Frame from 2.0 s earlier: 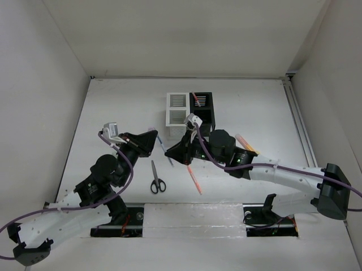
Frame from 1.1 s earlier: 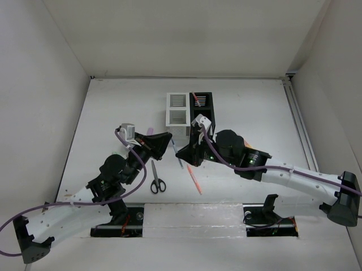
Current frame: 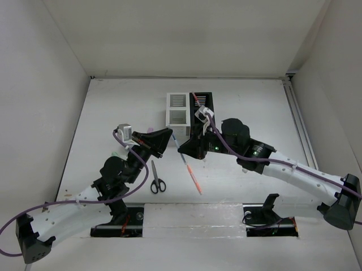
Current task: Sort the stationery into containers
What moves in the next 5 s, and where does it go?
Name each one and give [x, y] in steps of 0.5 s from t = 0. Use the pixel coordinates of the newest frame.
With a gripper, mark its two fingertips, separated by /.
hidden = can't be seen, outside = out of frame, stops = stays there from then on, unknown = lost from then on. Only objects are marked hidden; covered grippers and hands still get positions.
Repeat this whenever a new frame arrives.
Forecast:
blue pen: [179, 149] [176, 143] [174, 134] [184, 113] [202, 90] [199, 84] [197, 91] [197, 99] stops
robot's left gripper: [171, 130]/[172, 130] [170, 130]/[171, 131] [170, 134]/[175, 136] [157, 138]/[174, 140] [142, 145]/[161, 140] [144, 146]/[162, 142] [147, 145]/[165, 142] [147, 145]/[166, 142] [147, 145]/[167, 142] [146, 148]/[166, 140] [148, 146]/[169, 136]
robot's right gripper: [178, 147]/[178, 146] [175, 148]/[176, 147] [174, 138]/[174, 137] [177, 120]/[178, 119] [203, 91]/[204, 91] [199, 89]/[200, 89] [199, 96]/[199, 95] [196, 99]/[203, 93] [193, 95]/[206, 84] [196, 129]/[213, 122] [191, 166]/[204, 158]

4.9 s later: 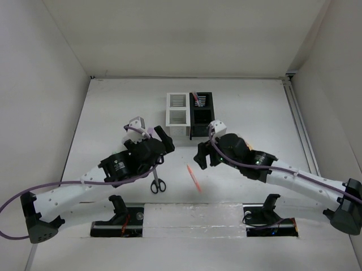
thin orange pen: [194, 180] [194, 180] [194, 180] [194, 180] [206, 174] [235, 156] stops
robot's left gripper: [149, 147]/[170, 138] [145, 145]/[165, 134] [145, 145]/[165, 135] [142, 145]/[163, 135] [145, 147]/[166, 137] [175, 154]/[195, 147] [191, 157]/[209, 150] [194, 159]/[207, 154] [196, 160]/[205, 156] [199, 158]/[203, 157] [201, 157]/[202, 157]
robot's right gripper: [193, 158]/[207, 150] [191, 183]/[202, 176] [188, 179]/[198, 173] [190, 177]/[190, 176] [200, 170]/[200, 170] [235, 149]/[235, 149] stops

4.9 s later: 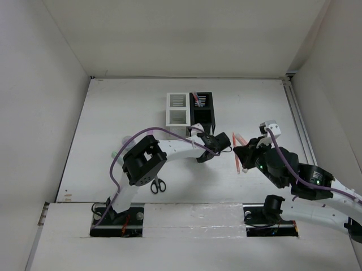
thin orange pen: [236, 153] [235, 152] [217, 152] [179, 160] [169, 161] [164, 157] [162, 155] stops
robot's left gripper: [201, 158]/[202, 157] [199, 160]/[200, 159] [169, 131]/[170, 131] [147, 128]/[148, 128] stops
robot's right gripper: [235, 147]/[235, 147] [234, 147]/[234, 147] [217, 146]/[217, 146] [175, 155]/[175, 155] [163, 159]/[163, 159] [162, 152]/[162, 152] stops

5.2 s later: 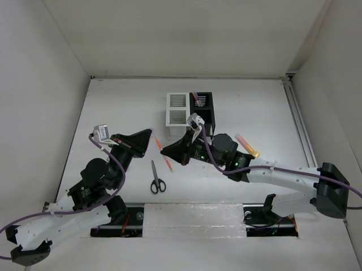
thin orange pen: [163, 154] [162, 154] [163, 154] [168, 156] [171, 153] [173, 150] [175, 148] [174, 147] [171, 141] [169, 130] [188, 103]
small translucent pen cap: [153, 133] [154, 134] [156, 135] [161, 137] [163, 135] [166, 132] [168, 131] [169, 130] [167, 129] [165, 115] [185, 90]
robot's left gripper: [149, 129]/[150, 129] [150, 129]/[151, 129] [155, 133]/[155, 133] [160, 135]/[161, 135] [161, 132]/[162, 132] [165, 128]/[165, 128] [167, 129]/[168, 129] [167, 128]/[168, 128] [164, 126]/[166, 127] [152, 130]/[166, 136] [144, 138]/[161, 134]
robot's right gripper: [161, 150]/[161, 150] [160, 149]/[160, 149] [160, 150]/[160, 150] [167, 150]/[167, 150] [167, 146]/[167, 146] [168, 142]/[168, 142] [173, 141]/[173, 141] [172, 140]/[172, 140] [169, 137]/[169, 137] [168, 128]/[168, 128] [186, 101]/[186, 101]

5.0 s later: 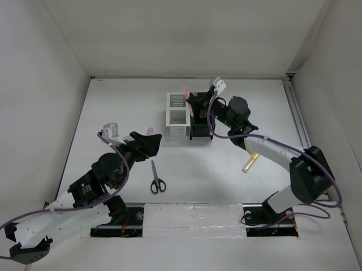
thin orange pen: [188, 102] [196, 84] [199, 91] [199, 97] stops
small translucent pen cap: [186, 89] [192, 71] [196, 82] [197, 90] [193, 93] stops
thick orange highlighter: [245, 144] [245, 144] [245, 144] [245, 144] [245, 144] [245, 144] [245, 144] [244, 144] [242, 142] [233, 135] [197, 134]
robot's left gripper: [143, 139]/[160, 134] [146, 141]/[164, 138] [154, 141]/[172, 141] [155, 142]/[174, 142] [149, 143]/[169, 138] [138, 139]/[160, 131] [136, 143]/[159, 139] [136, 143]/[159, 141] [136, 143]/[159, 141] [138, 142]/[160, 139] [167, 126]/[184, 125]
robot's right gripper: [187, 98]/[187, 98] [195, 82]/[195, 82] [198, 90]/[199, 90] [196, 99]/[204, 93] [199, 89]/[215, 81] [232, 118]/[249, 119] [234, 139]/[251, 143] [237, 144]/[252, 148] [240, 146]/[244, 147] [237, 132]/[241, 133] [194, 141]/[197, 140]

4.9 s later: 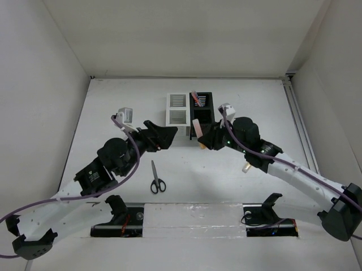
thick orange highlighter: [199, 134] [188, 135] [186, 131] [187, 123] [182, 106] hidden hidden hidden [182, 105] hidden hidden
robot's left gripper: [160, 129]/[177, 127] [178, 126]/[194, 126] [184, 123]/[185, 123] [182, 108]/[184, 108] [172, 85]/[174, 85] [177, 78]/[179, 78] [175, 83]/[182, 82] [167, 84]/[188, 82] [160, 86]/[182, 80] [170, 102]/[191, 99] [171, 100]/[193, 98]
robot's right gripper: [199, 138]/[202, 137] [186, 141]/[189, 138] [184, 142]/[187, 139] [185, 141]/[200, 130] [195, 145]/[210, 133] [196, 150]/[211, 138] [201, 150]/[215, 139] [215, 141]/[233, 140] [237, 153]/[255, 163] [249, 149]/[265, 161] [239, 159]/[255, 167]

